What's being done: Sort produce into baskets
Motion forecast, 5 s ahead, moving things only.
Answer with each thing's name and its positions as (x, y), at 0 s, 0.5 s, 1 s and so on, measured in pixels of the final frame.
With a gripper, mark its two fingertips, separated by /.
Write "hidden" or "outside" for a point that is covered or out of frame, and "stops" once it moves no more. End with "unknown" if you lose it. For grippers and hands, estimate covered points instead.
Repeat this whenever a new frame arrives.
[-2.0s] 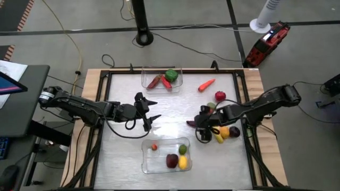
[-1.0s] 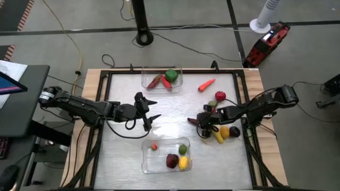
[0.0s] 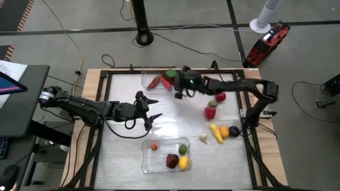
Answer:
orange carrot: hidden hidden hidden (206, 85) (206, 85) (205, 88) (200, 88) (180, 79) (162, 79) (158, 79) (157, 79)
robot's right gripper: (169, 83)/(171, 77) (171, 77)/(174, 68) (193, 80)/(195, 72) (201, 90)/(202, 79) (204, 93)/(204, 83) (204, 92)/(204, 86) (201, 90)/(201, 86) (179, 79)/(180, 73) (166, 78)/(167, 68) (192, 100)/(194, 90) (208, 109)/(212, 98)

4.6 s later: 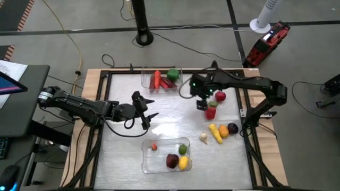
red bell pepper: (210, 112) (213, 113) (216, 114) (218, 114) (218, 114) (219, 114) (221, 113) (220, 110) (206, 112) (187, 98) (175, 83)
robot's right gripper: (198, 105)/(200, 95) (210, 109)/(215, 99) (208, 114)/(213, 104) (210, 115)/(213, 107) (206, 112)/(208, 107) (209, 112)/(211, 106) (214, 112)/(214, 109) (215, 111)/(215, 110) (196, 112)/(196, 111) (176, 103)/(175, 102) (167, 78)/(167, 76)

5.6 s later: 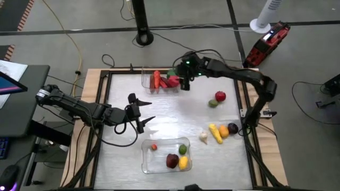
green avocado: (213, 103) hidden hidden hidden hidden (185, 142) (178, 147) (167, 154) (155, 161) (152, 161) (152, 158)
white garlic bulb: (203, 137) (203, 137) (203, 137) (203, 137) (203, 137) hidden hidden hidden (205, 138) (199, 129) (192, 119)
green lime: (183, 150) (183, 150) (183, 150) (183, 150) (183, 150) (183, 150) (180, 149) (175, 149) (169, 148) stops
robot's right gripper: (175, 80)/(176, 71) (200, 97)/(202, 88) (208, 105)/(210, 97) (211, 107)/(213, 99) (210, 109)/(211, 103) (189, 134)/(187, 126) (182, 150)/(178, 140) (200, 141)/(197, 130) (202, 140)/(202, 129) (204, 138)/(203, 130) (202, 135)/(201, 130)

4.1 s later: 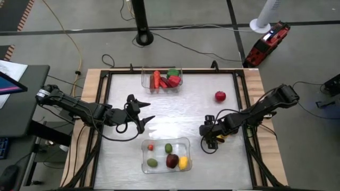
green avocado: (152, 163) (152, 160) (152, 158) stops
white garlic bulb: (205, 138) (198, 127) (191, 117) (183, 103) (173, 78) (168, 86) stops
robot's left gripper: (151, 104)/(155, 115) (150, 104)/(155, 116) (151, 105)/(155, 116) (151, 105)/(155, 116) (150, 103)/(154, 114) (148, 97)/(154, 108) (149, 100)/(154, 111) stops
robot's right gripper: (203, 139)/(202, 129) (204, 138)/(203, 131) (200, 132)/(199, 127) (181, 104)/(182, 98) (172, 81)/(174, 75) (173, 78)/(176, 68) (202, 113)/(204, 104) (212, 130)/(216, 121) (213, 130)/(216, 122) (212, 129)/(214, 124) (207, 129)/(208, 124)

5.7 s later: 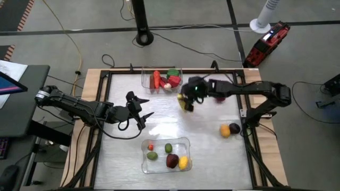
yellow corn cob: (182, 102) (172, 83) (164, 78) (159, 81) stops
red pomegranate: (220, 97) (220, 97) (220, 97) (220, 97) (220, 97) (220, 97) (225, 98) (231, 103) stops
robot's right gripper: (179, 99)/(180, 94) (173, 68)/(175, 63) (161, 69)/(164, 63) (178, 81)/(181, 71) (209, 94)/(213, 84) (216, 99)/(221, 88) (219, 101)/(224, 91) (217, 102)/(219, 97) (231, 108)/(233, 97) stops

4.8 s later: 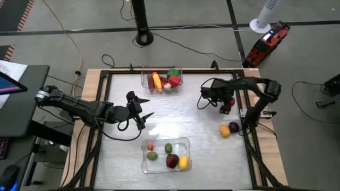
red pomegranate: (229, 102) (230, 101) (213, 112) (190, 133) (182, 144) (182, 146) (181, 149) stops
robot's right gripper: (231, 107)/(233, 96) (231, 107)/(232, 97) (220, 110)/(221, 100) (191, 143)/(187, 130) (192, 152)/(186, 137) (216, 139)/(216, 125) (226, 134)/(229, 122) (224, 132)/(225, 122) (220, 127)/(220, 121) (226, 133)/(229, 121) (230, 138)/(233, 126)

